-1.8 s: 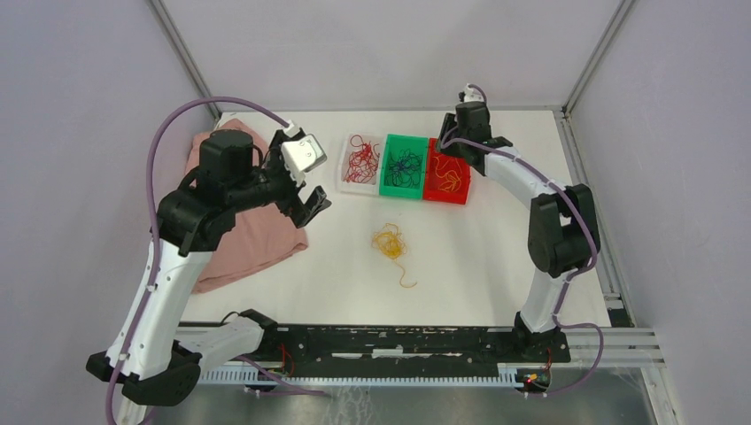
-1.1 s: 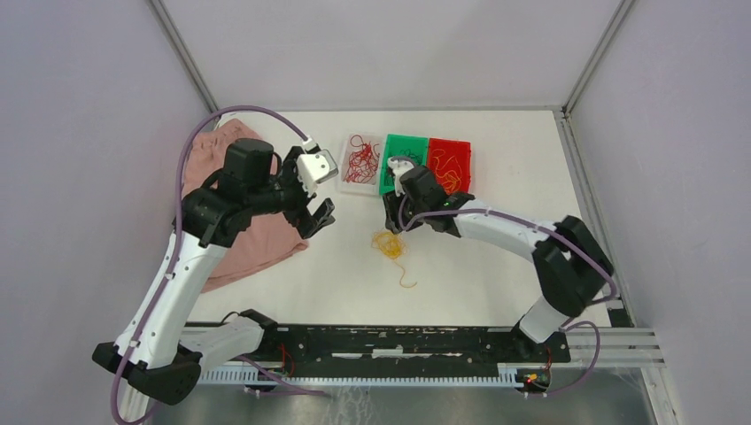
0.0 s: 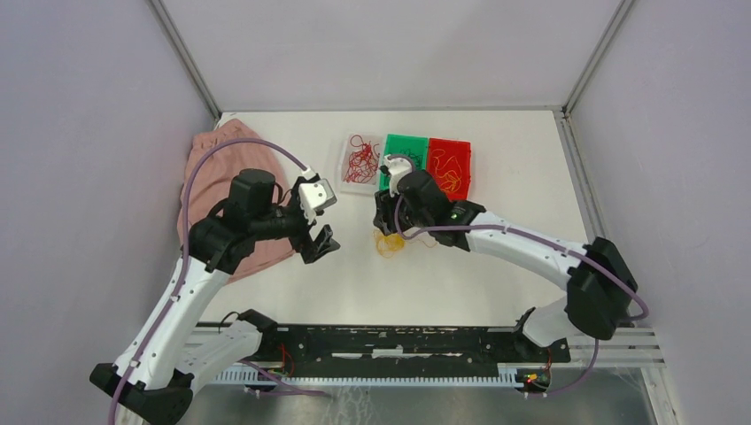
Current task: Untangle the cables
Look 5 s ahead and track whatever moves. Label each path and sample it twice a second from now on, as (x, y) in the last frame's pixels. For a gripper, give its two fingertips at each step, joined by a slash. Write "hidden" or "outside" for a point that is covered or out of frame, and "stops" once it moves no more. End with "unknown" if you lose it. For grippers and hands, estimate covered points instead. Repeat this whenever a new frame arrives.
long yellow cable: (395, 242) (397, 241) (387, 227) (363, 236) (346, 246) (341, 250) (340, 249) (339, 245) (332, 237) (328, 225) (330, 231)
small coiled yellow cable: (390, 242) (390, 241) (385, 228) (364, 236) (347, 246) (342, 250) (340, 250) (339, 246) (332, 238) (328, 225) (325, 230)
robot's left gripper: (324, 213)/(339, 244) (324, 207)/(339, 239) (324, 206)/(339, 238) (325, 209)/(338, 241) (329, 223)/(337, 248) (333, 234)/(334, 238) (333, 227)/(335, 234) (332, 222)/(334, 226) (325, 204)/(326, 205) (315, 189)/(316, 189) (321, 193)/(322, 193)
robot's right gripper: (376, 221)/(389, 214) (402, 228)/(411, 225) (393, 220)/(393, 220) (362, 229)/(362, 229) (348, 230)/(348, 230) (345, 234)/(345, 234) (343, 233)/(343, 233) (341, 233)/(341, 233) (345, 235)/(345, 235) (361, 239)/(374, 222) (331, 207)/(345, 192)

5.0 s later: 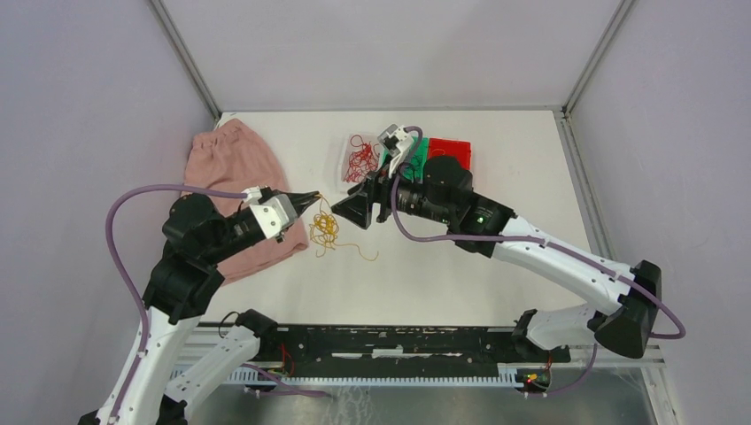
long yellow cable: (330, 231) (331, 233) (337, 229) (336, 209) (329, 206) (299, 239) (328, 210) (319, 221) (334, 216) (336, 193) (408, 176)
small coiled yellow cable: (325, 230) (326, 233) (328, 228) (344, 236) (346, 241) (351, 243) stops
robot's left gripper: (321, 192)/(321, 193) (325, 191)/(326, 191) (330, 181)/(330, 181) (324, 162)/(324, 162) (309, 146)/(309, 146) (294, 133)/(294, 133) (305, 145)/(305, 145) (320, 156)/(320, 156) (322, 159)/(322, 159) (319, 155)/(324, 167) (314, 163)/(336, 203)
robot's right gripper: (332, 207)/(347, 192) (312, 206)/(324, 194) (312, 218)/(326, 208) (332, 239)/(347, 232) (342, 248)/(358, 241) (353, 224)/(371, 221) (371, 191)/(386, 182) (347, 207)/(355, 177) (325, 221)/(332, 192) (331, 194)/(331, 194) (437, 148)/(437, 148)

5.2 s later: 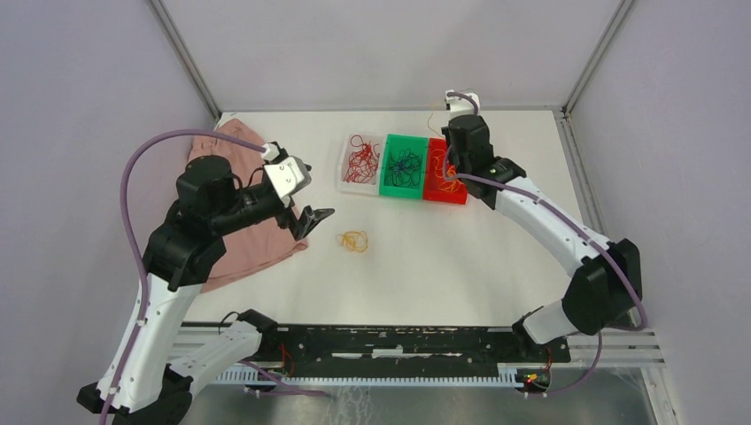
robot's right gripper: (461, 141)/(461, 141) (463, 127)/(463, 127) (452, 122)/(452, 122) (461, 135)/(461, 135) (465, 160)/(465, 160) (451, 168)/(454, 168) (444, 153)/(465, 156) (448, 136)/(461, 138) (448, 158)/(448, 158) (448, 173)/(448, 173) (444, 144)/(454, 145)

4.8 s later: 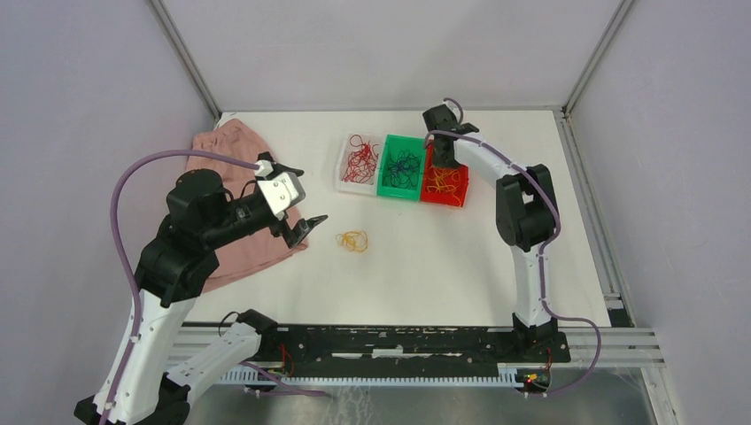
robot's right gripper: (445, 165)/(451, 166) (451, 128)/(464, 130) (448, 147)/(460, 149) (454, 150)/(462, 151) (458, 147)/(465, 148) (459, 152)/(463, 152) (456, 162)/(456, 162) (452, 168)/(452, 168) (450, 174)/(452, 174) (447, 148)/(455, 148) (436, 135)/(454, 137)

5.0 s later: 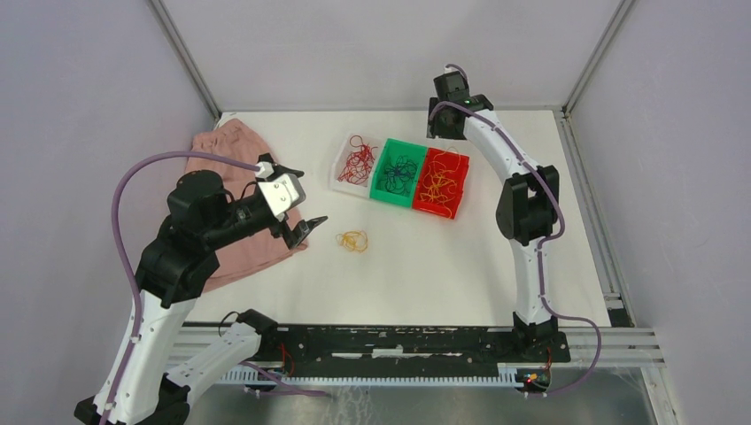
robot's right gripper: (436, 135)/(456, 137) (443, 136)/(460, 142) (440, 150)/(445, 152) (446, 144)/(448, 145) (442, 157)/(451, 160) (437, 156)/(445, 160) (440, 160)/(445, 163) (443, 161)/(443, 161) (442, 173)/(442, 173) (443, 183)/(443, 183) (439, 178)/(448, 180)

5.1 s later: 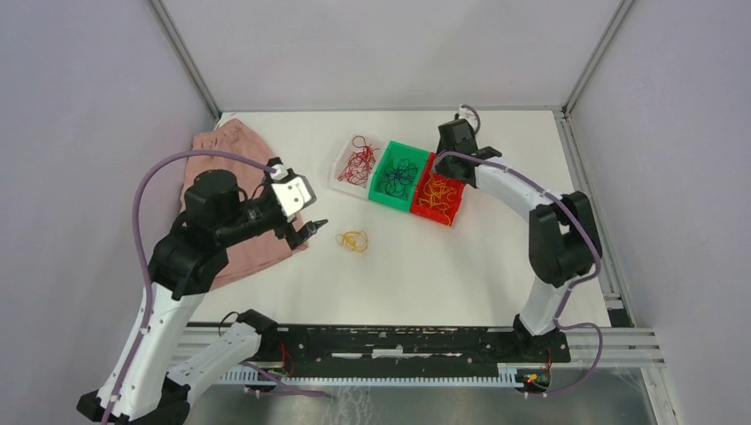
small coiled yellow cable: (353, 242) (353, 242) (351, 240) (348, 237) (348, 235) (348, 235) (344, 232) (342, 235) (352, 233) (394, 211) (437, 189)
robot's left gripper: (307, 179)/(328, 218) (312, 192)/(331, 227) (309, 198)/(327, 234) (308, 200)/(326, 236) (309, 202)/(327, 238) (310, 205)/(327, 241) (312, 212)/(329, 244) (326, 220)/(337, 238) (325, 221)/(334, 236) (312, 216)/(332, 246) (308, 212)/(329, 241)
robot's right gripper: (438, 168)/(452, 171) (378, 209)/(395, 203) (350, 232)/(357, 225) (355, 228)/(355, 228) (348, 231)/(356, 220) (353, 222)/(353, 222) (347, 220)/(347, 220) (351, 231)/(351, 231) (368, 223)/(368, 223) (420, 159)/(420, 159) (437, 161)/(451, 158)

